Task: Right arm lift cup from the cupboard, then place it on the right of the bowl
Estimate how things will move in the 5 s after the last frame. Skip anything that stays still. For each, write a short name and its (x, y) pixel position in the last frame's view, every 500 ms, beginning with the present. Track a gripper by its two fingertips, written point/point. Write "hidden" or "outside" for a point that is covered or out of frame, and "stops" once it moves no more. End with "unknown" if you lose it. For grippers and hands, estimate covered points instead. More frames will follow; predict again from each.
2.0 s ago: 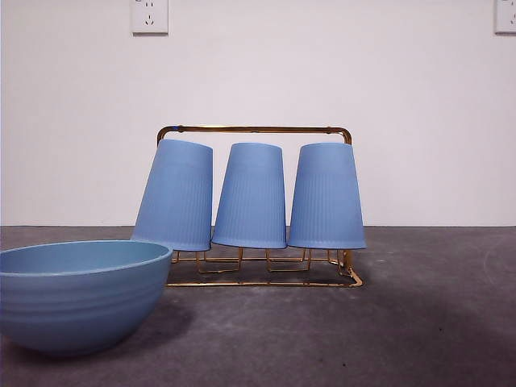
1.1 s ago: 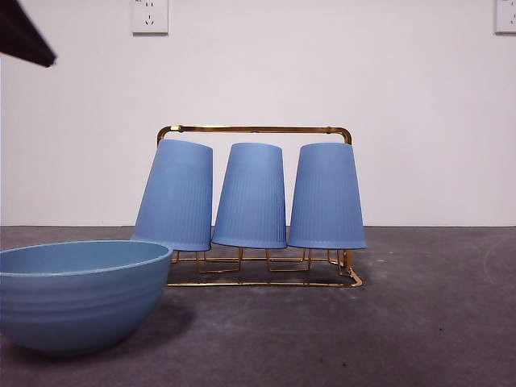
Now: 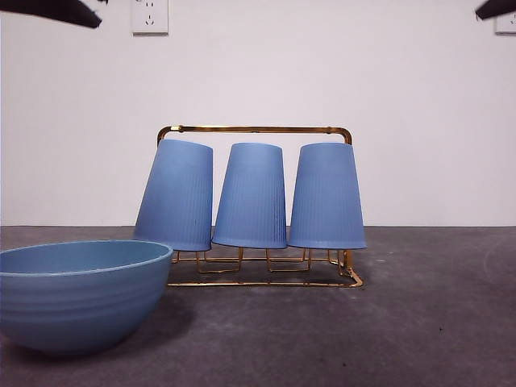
blue ribbed cup: (327, 198) (327, 198) (327, 198) (327, 198) (327, 198) (329, 198) (336, 175) (336, 112) (343, 57) (355, 89) (299, 137)
left gripper: (98, 23)/(107, 0) (88, 56)/(117, 0) (81, 37)/(112, 0) (63, 25)/(97, 0) (44, 11)/(82, 0) (40, 9)/(79, 0) (39, 8)/(79, 0) (40, 12)/(80, 0) (44, 25)/(87, 0) (54, 59)/(103, 8) (106, 126)/(152, 24)
right gripper: (453, 0)/(476, 15) (450, 0)/(490, 43) (389, 2)/(450, 83) (327, 64)/(397, 107) (293, 142)/(363, 153) (301, 168)/(358, 168) (311, 154)/(363, 151) (313, 87)/(367, 88) (322, 23)/(381, 31) (341, 42)/(405, 60) (302, 77)/(363, 129)

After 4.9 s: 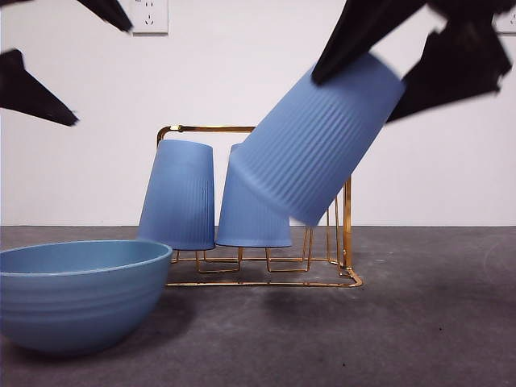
blue ribbed cup: (316, 140) (257, 127) (218, 120) (205, 105) (239, 127) (247, 197) (255, 244) (260, 252) stops
left gripper: (77, 122)/(131, 30) (176, 138)/(206, 11) (197, 126)/(218, 19) (209, 69)/(215, 54) (247, 92)/(254, 81) (266, 174)/(276, 170) (266, 232)/(305, 235) (234, 212)/(322, 213) (192, 40)/(263, 4) outside outside
right gripper: (315, 80)/(381, 123) (269, 69)/(318, 141) (236, 62)/(274, 143) (231, 57)/(284, 159) (385, 77)/(470, 165) outside outside outside outside outside outside

